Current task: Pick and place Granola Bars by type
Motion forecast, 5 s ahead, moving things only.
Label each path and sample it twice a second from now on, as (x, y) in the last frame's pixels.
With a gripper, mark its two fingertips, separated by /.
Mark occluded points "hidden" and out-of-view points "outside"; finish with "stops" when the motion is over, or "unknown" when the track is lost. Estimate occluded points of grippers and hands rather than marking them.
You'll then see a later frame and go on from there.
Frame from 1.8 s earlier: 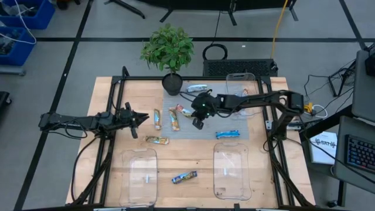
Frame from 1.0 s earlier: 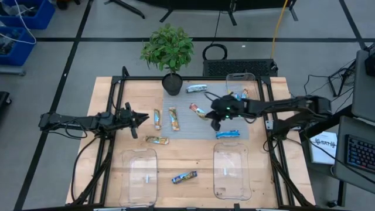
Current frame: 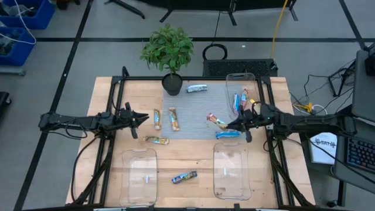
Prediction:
red and gold granola bar: (217, 122) (228, 99) (238, 82) (252, 73) (247, 92) (245, 94) stops
robot's left gripper: (149, 115)/(149, 117) (149, 115)/(149, 117) (149, 115)/(149, 117) (149, 115)/(149, 117) (149, 115)/(149, 117) (149, 115)/(149, 117) (149, 115)/(149, 117) (149, 115)/(149, 117) (149, 115)/(149, 117) (149, 115)/(149, 117) (133, 111)/(135, 111)
robot's right gripper: (227, 125)/(227, 125) (230, 103)/(230, 103) (241, 90)/(241, 90) (255, 76)/(255, 76) (250, 94)/(250, 94) (248, 94)/(248, 94) (246, 95)/(249, 93) (239, 90)/(243, 87) (229, 105)/(230, 100) (231, 111)/(231, 106) (229, 114)/(230, 109)

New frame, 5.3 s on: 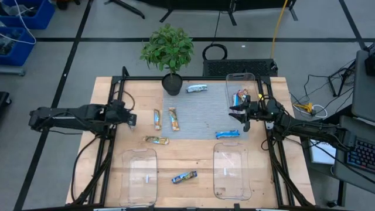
light blue and gold granola bar: (130, 120) (130, 120) (130, 120) (130, 120) hidden hidden (154, 101) (151, 100) (149, 103) (148, 108) (147, 127)
robot's left gripper: (130, 114)/(132, 115) (132, 124)/(134, 124) (127, 122)/(134, 123) (125, 126)/(130, 127) (132, 122)/(132, 122) (142, 114)/(142, 114) (158, 103)/(158, 103) (153, 104)/(153, 104) (147, 104)/(147, 104) (148, 115)/(148, 115) (143, 134)/(143, 134)

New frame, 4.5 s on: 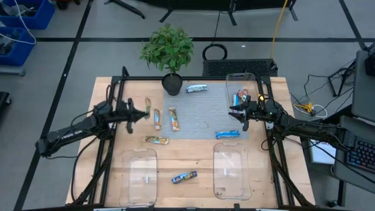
light blue and gold granola bar: (148, 108) (147, 127) (147, 146) hidden hidden (143, 178) stops
robot's left gripper: (148, 115)/(148, 115) (143, 134)/(143, 134) (145, 151)/(145, 151) (145, 172)/(145, 172) (141, 178)/(141, 178) (142, 175)/(143, 178) (141, 159)/(141, 163) (138, 135)/(139, 138) (138, 138)/(138, 139) (146, 138)/(146, 139) (150, 124)/(150, 124)

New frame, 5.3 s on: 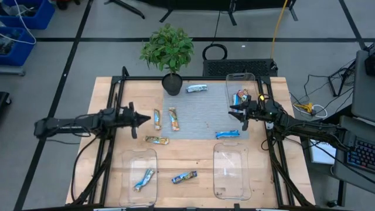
robot's left gripper: (151, 117)/(151, 118) (145, 102)/(145, 102) (151, 105)/(151, 105) (152, 107)/(152, 107) (155, 115)/(155, 115) (157, 118)/(157, 118) (154, 116)/(156, 120) (153, 115)/(157, 119) (153, 118)/(157, 122) (154, 118)/(154, 119) (154, 112)/(154, 112)

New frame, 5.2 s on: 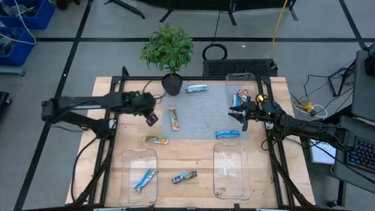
gold granola bar: hidden (147, 115) (148, 122) (144, 131) (140, 128) (138, 129) (144, 152) (141, 159) (139, 167) (138, 170) (138, 171)
robot's left gripper: (153, 108)/(153, 109) (148, 114)/(148, 114) (150, 122)/(150, 122) (145, 135)/(145, 135) (141, 128)/(141, 129) (139, 130)/(138, 131) (142, 153)/(142, 153) (143, 169)/(143, 169) (142, 170)/(142, 171) (144, 174)/(145, 176) (148, 143)/(148, 143)

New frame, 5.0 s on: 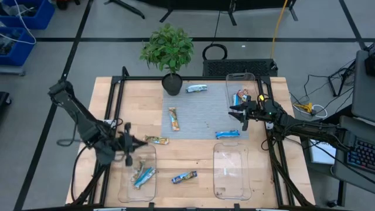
robot's left gripper: (148, 143)/(148, 143) (152, 127)/(152, 127) (157, 119)/(157, 120) (151, 128)/(152, 131) (148, 132)/(148, 135) (147, 133)/(148, 136) (146, 136)/(147, 140) (146, 139)/(146, 142) (144, 137)/(145, 140) (146, 137)/(148, 143) (147, 136)/(149, 141)

